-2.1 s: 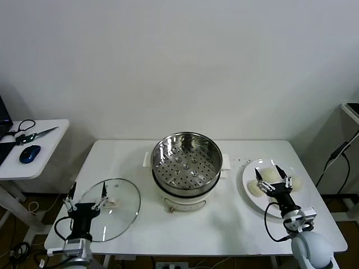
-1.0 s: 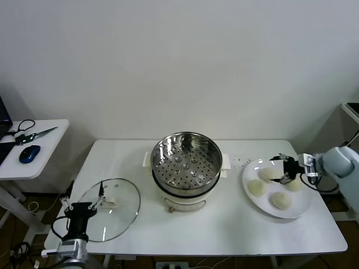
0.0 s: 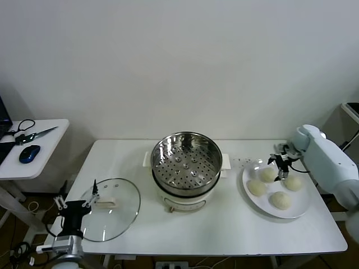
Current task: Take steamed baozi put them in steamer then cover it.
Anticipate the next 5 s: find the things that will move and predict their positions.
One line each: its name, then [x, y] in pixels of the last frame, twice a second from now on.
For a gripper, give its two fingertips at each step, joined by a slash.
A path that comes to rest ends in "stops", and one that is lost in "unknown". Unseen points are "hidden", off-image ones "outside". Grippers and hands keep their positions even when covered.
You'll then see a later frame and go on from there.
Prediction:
white baozi: [269, 175] [269, 175] [269, 169] [264, 157] [236, 133] [205, 134] [187, 146] [184, 151] stops
robot's left gripper: [66, 192]/[95, 190] [64, 193]/[93, 191] [63, 194]/[92, 192] [64, 195]/[93, 194] [65, 199]/[94, 197] [66, 199]/[94, 197] [65, 198]/[93, 196] [65, 197]/[93, 195] [65, 195]/[94, 195] [67, 193]/[96, 192] [66, 192]/[95, 192]
robot's right gripper: [270, 175]/[275, 191] [269, 178]/[274, 193] [269, 176]/[274, 189] [256, 149]/[265, 161] [220, 133]/[234, 141] [188, 144]/[204, 147] [179, 156]/[195, 156] [175, 159]/[195, 159] [188, 139]/[208, 144] [236, 140]/[246, 158] [258, 163]/[263, 181]

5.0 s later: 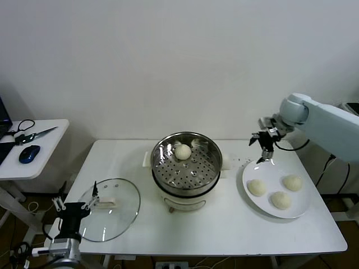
white baozi: [257, 187] [257, 187] [257, 187] [256, 187] [246, 160] [230, 140] [194, 141] [176, 157] [171, 168] stops
robot's right gripper: [258, 163]/[263, 181] [260, 184]/[265, 201] [258, 189]/[262, 206] [257, 190]/[261, 203] [254, 164]/[257, 178] [220, 136]/[222, 151] [191, 148]/[193, 163] [177, 162]/[180, 177] [174, 164]/[177, 183] [196, 153]/[200, 172] [251, 157]/[256, 177]

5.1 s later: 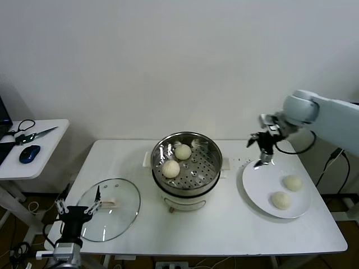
white baozi: [281, 200] [281, 200] [281, 200] [281, 200] [274, 183] [267, 166] [244, 164] [219, 170] [193, 175] stops
robot's left gripper: [70, 195]/[99, 196] [69, 196]/[98, 197] [69, 197]/[98, 199] [70, 196]/[99, 198] [70, 197]/[99, 199] [73, 198]/[101, 200] [76, 200]/[104, 202] [74, 202]/[103, 204] stops
robot's right gripper: [260, 163]/[266, 182] [283, 189]/[291, 208] [281, 198]/[289, 217] [278, 201]/[287, 219] [276, 202]/[283, 216] [261, 169]/[274, 181] [225, 147]/[243, 153] [194, 170]/[212, 171] [186, 184]/[204, 183] [185, 182]/[207, 182] [204, 149]/[224, 160]

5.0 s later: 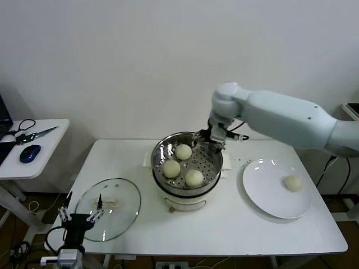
white baozi: [293, 183] [293, 183] [293, 183] [293, 183] [292, 182] [292, 181] [280, 172] [249, 152] [219, 132] [202, 147] [201, 158]
robot's left gripper: [73, 202]/[101, 204] [72, 199]/[100, 201] [71, 200]/[99, 202] [71, 202]/[99, 203] [70, 202]/[98, 204] [70, 202]/[98, 204] [71, 202]/[99, 203] [79, 198]/[106, 200] [89, 196]/[116, 200] stops
robot's right gripper: [204, 149]/[224, 160] [262, 148]/[272, 166] [295, 169]/[301, 187] [299, 182]/[304, 199] [293, 184]/[298, 201] [292, 186]/[296, 200] [290, 176]/[294, 189] [257, 136]/[259, 149] [217, 129]/[220, 143] [202, 152]/[205, 165] [203, 162]/[207, 175]

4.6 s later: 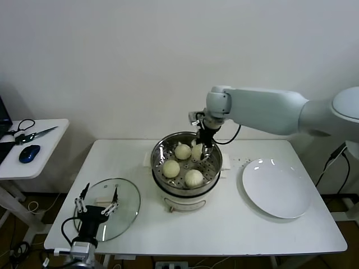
white baozi: [199, 151] [202, 160] stops
robot's left gripper: [90, 194]/[116, 198] [89, 194]/[116, 198] [89, 193]/[116, 197] [87, 193]/[114, 197] [85, 193]/[112, 197] [81, 190]/[108, 196] [97, 196]/[108, 211] [105, 203]/[108, 217] [108, 198]/[110, 210] [107, 193]/[109, 203] [107, 196]/[107, 199]
robot's right gripper: [201, 155]/[205, 169] [203, 162]/[207, 176] [201, 157]/[206, 175] [201, 143]/[205, 162] [208, 124]/[201, 144] [231, 128]/[214, 141] [261, 154]/[240, 161] [274, 160]/[252, 165] [276, 164]/[254, 169] stops

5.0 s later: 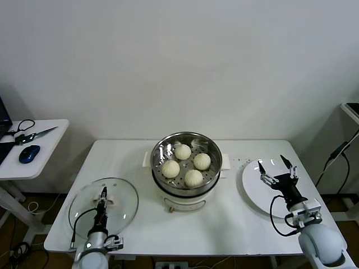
glass lid: [103, 209] [96, 203] [119, 183] [142, 163] [168, 149] [186, 156] [186, 160] stops
robot's left gripper: [107, 196]/[107, 199] [98, 191]/[98, 192] [92, 164]/[93, 165] [130, 136]/[130, 138] [169, 134]/[169, 136] [186, 142]/[186, 144] [187, 145]/[188, 147] [188, 145]/[188, 147] [187, 147]/[187, 149] [185, 145]/[186, 151] [180, 144]/[182, 160]
robot's right gripper: [276, 166]/[254, 172] [279, 164]/[256, 170] [277, 163]/[255, 169] [277, 163]/[255, 169] [282, 165]/[260, 171] [284, 166]/[262, 173] stops

